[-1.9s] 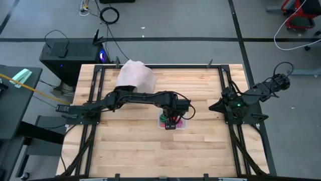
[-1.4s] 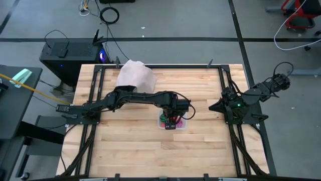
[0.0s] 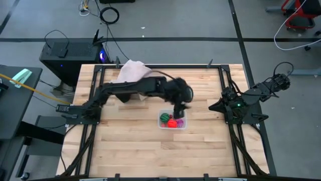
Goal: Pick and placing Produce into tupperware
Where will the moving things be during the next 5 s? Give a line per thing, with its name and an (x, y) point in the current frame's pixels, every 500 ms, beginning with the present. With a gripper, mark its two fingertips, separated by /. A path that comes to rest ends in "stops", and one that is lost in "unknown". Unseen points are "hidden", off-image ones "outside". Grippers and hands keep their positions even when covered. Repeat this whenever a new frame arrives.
robot's left gripper: (192, 102)/(192, 107) (211, 70)/(211, 70) (204, 66)/(204, 66) (204, 63)/(204, 63) (201, 58)/(201, 58) (156, 55)/(156, 55) (135, 65)/(135, 65) (114, 80)/(114, 80) (104, 87)/(104, 87) (107, 92)/(107, 92) (120, 97)/(119, 98)
robot's right gripper: (209, 109)/(209, 108) (209, 108)/(209, 107) (216, 101)/(216, 100) (226, 92)/(225, 91) (223, 96)/(223, 95) (224, 96)/(224, 96) (224, 95)/(224, 95) (223, 90)/(223, 90) stops

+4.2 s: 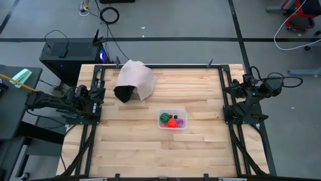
robot's left gripper: (105, 89)/(105, 89) (110, 93)/(110, 93) (124, 100)/(124, 100) (129, 110)/(129, 110) (128, 108)/(128, 108) (123, 102)/(123, 102) (125, 105)/(125, 105) stops
robot's right gripper: (223, 89)/(222, 89) (223, 90)/(222, 89) (223, 90)/(222, 89) (223, 90)/(222, 89) (222, 89)/(222, 89) (222, 89)/(222, 89) (222, 89)/(222, 89) (222, 87)/(222, 87) (224, 85)/(224, 85) (262, 75)/(262, 75) (243, 90)/(243, 90)

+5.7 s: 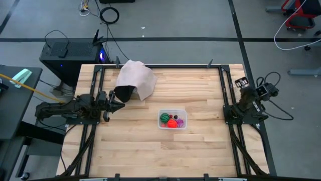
robot's right gripper: (250, 88)/(250, 88) (250, 89)/(250, 89) (221, 115)/(221, 115) (211, 125)/(211, 125) (204, 110)/(204, 110) (199, 109)/(199, 109) stops

